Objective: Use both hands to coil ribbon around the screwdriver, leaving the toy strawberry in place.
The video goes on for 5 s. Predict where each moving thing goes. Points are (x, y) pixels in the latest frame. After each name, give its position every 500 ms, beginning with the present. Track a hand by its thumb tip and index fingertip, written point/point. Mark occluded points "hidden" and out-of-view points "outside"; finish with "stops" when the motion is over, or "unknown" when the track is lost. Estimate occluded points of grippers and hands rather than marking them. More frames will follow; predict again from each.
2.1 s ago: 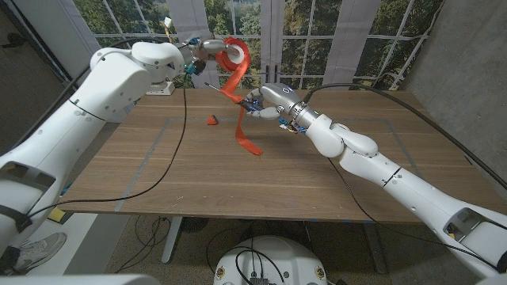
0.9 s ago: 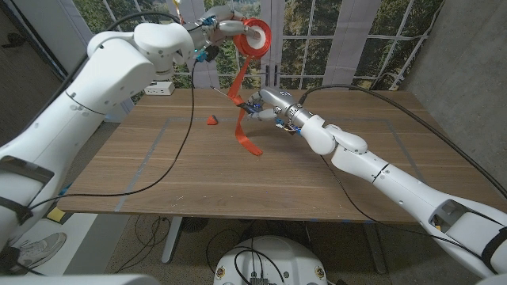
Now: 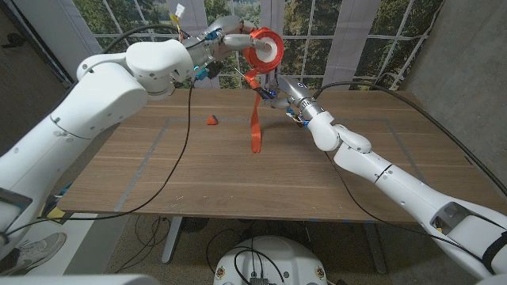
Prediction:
orange ribbon spool: (264, 50) (265, 63) (259, 76) (247, 88) (234, 97) (222, 100) (215, 103) (210, 108) (207, 112) (207, 118) (206, 123)
blue-handled screwdriver: (257, 86) (269, 78) (280, 71) (286, 65) (291, 62) (290, 68) (289, 81) (290, 91) (289, 100) (285, 108) (283, 114)
left robot hand: (271, 48)/(259, 33) (272, 62)/(261, 48) (265, 74)/(254, 61) (252, 86)/(242, 74) (240, 95)/(229, 83) (229, 98)/(217, 88) (222, 101)/(210, 91) (217, 106)/(205, 95) (213, 110)/(202, 100) (213, 115)/(202, 105) (213, 121)/(202, 112)
right robot hand: (265, 101)/(262, 89) (274, 93)/(275, 81) (282, 88)/(286, 75) (286, 82)/(294, 70) (290, 80)/(299, 68) (293, 85)/(299, 72) (297, 93)/(298, 80) (298, 101)/(298, 89) (298, 108)/(295, 97) (293, 115)/(292, 103) (291, 121)/(289, 109)

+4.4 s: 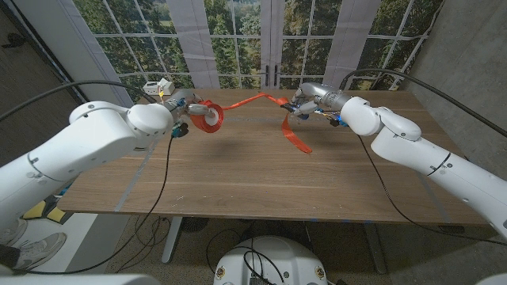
orange ribbon spool: (207, 116) (206, 122) (206, 128) (206, 134) (205, 137) (203, 141) stops
blue-handled screwdriver: (285, 107) (283, 113) (282, 119) (280, 125) (281, 129) (283, 134) (283, 136) (284, 138) (285, 141) (285, 145) (285, 148)
left robot hand: (213, 114)/(202, 104) (213, 120)/(202, 110) (213, 126)/(203, 117) (213, 132)/(203, 123) (211, 136)/(202, 127) (209, 140)/(201, 131) (207, 142)/(200, 133) (207, 140)/(200, 132) (209, 135)/(197, 129) (214, 126)/(193, 114) (214, 114)/(189, 97)
right robot hand: (294, 113)/(292, 102) (291, 120)/(290, 108) (289, 126)/(288, 114) (286, 133)/(285, 120) (286, 137)/(285, 124) (287, 141)/(284, 129) (289, 143)/(285, 131) (291, 144)/(286, 130) (290, 141)/(287, 126) (288, 133)/(287, 118) (287, 123)/(287, 110)

